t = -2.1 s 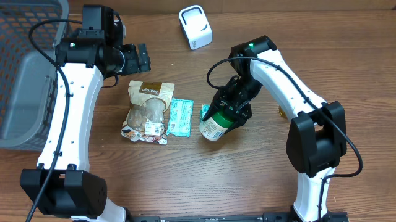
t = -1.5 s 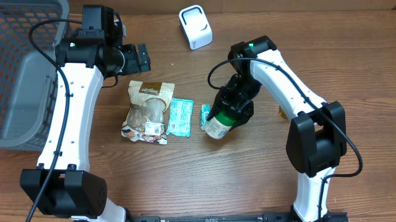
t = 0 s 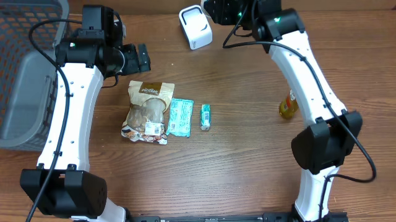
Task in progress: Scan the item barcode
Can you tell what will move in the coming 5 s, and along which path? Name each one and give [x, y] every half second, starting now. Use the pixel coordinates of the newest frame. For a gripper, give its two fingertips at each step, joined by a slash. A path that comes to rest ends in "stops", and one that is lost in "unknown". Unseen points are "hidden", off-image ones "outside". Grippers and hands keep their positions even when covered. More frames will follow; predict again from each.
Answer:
white jar with green lid: [209, 6] [203, 9] [198, 9] [197, 10] [205, 19] [236, 63] [255, 101] [257, 111] stops
robot's right gripper: [208, 4]/[223, 5] [198, 3]/[212, 4] [194, 10]/[206, 11] [193, 14]/[205, 15] [195, 21]/[206, 24] [240, 66]/[254, 72] [250, 101]/[265, 105] [245, 108]/[270, 113] [241, 84]/[269, 89] [207, 95]/[235, 94] [207, 96]/[235, 97]

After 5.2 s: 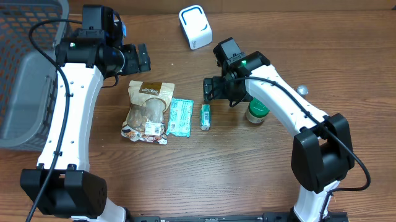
robot's right gripper: [207, 96]/[235, 97] [207, 96]/[235, 97] [207, 96]/[235, 97] [207, 96]/[235, 97] [207, 96]/[235, 97] [207, 96]/[235, 97] [207, 96]/[235, 97] [205, 93]/[233, 94] [207, 101]/[223, 103] [200, 102]/[226, 104] [203, 104]/[221, 106]

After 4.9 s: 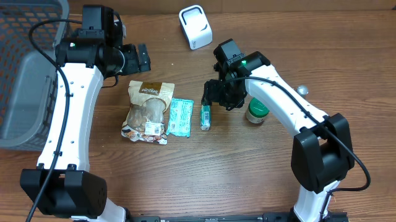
robot's right gripper: [204, 103]/[222, 105] [196, 110]/[215, 110] [198, 110]/[217, 111] [202, 116]/[215, 117] [202, 116]/[214, 117] [201, 116]/[212, 116] [201, 116]/[212, 116] [201, 116]/[212, 116] [203, 120]/[214, 121] [203, 120]/[215, 120] [218, 120]/[219, 120]

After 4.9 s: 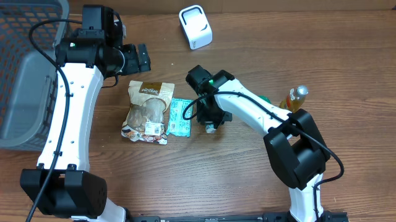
small teal tissue pack: [210, 120] [216, 115] [220, 117] [220, 117] [212, 116] [205, 116] stops
robot's right gripper: [213, 122]/[215, 122] [217, 117]/[220, 117] [221, 118]/[224, 118] [216, 118]/[228, 118] [208, 120]/[219, 120] [203, 118]/[213, 118] [209, 114]/[218, 115] [209, 114]/[217, 116] [211, 116]/[214, 117] [208, 116]/[213, 118] [206, 116]/[214, 119]

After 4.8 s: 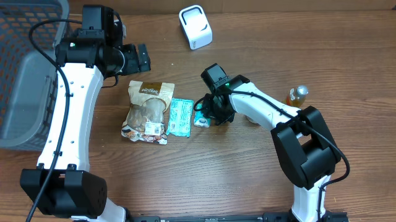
small teal tissue pack: [203, 115] [200, 116] [199, 117] [199, 117] [200, 117] [203, 117] [207, 118] [209, 118] [206, 121] [199, 124] [207, 124]
robot's right gripper: [208, 116]/[214, 118] [204, 117]/[217, 121] [204, 119]/[220, 124] [202, 116]/[214, 120] [204, 116]/[213, 119] [205, 116]/[208, 117] [213, 119]/[213, 119] [214, 119]/[218, 120] [215, 120]/[215, 120] [200, 122]/[200, 122] [218, 122]/[218, 122]

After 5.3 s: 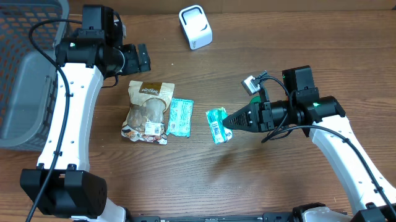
small teal tissue pack: [218, 126] [220, 127] [220, 128] [220, 128] [219, 127] [215, 125] [210, 124] [208, 84] hidden hidden hidden
robot's right gripper: [225, 125]/[225, 125] [225, 126]/[225, 126] [225, 126]/[225, 126] [225, 126]/[225, 126] [225, 126]/[225, 126] [228, 122]/[228, 122] [218, 122]/[218, 122] [219, 102]/[219, 102] [205, 19]/[205, 19] [188, 19]/[188, 19] [201, 15]/[201, 15]

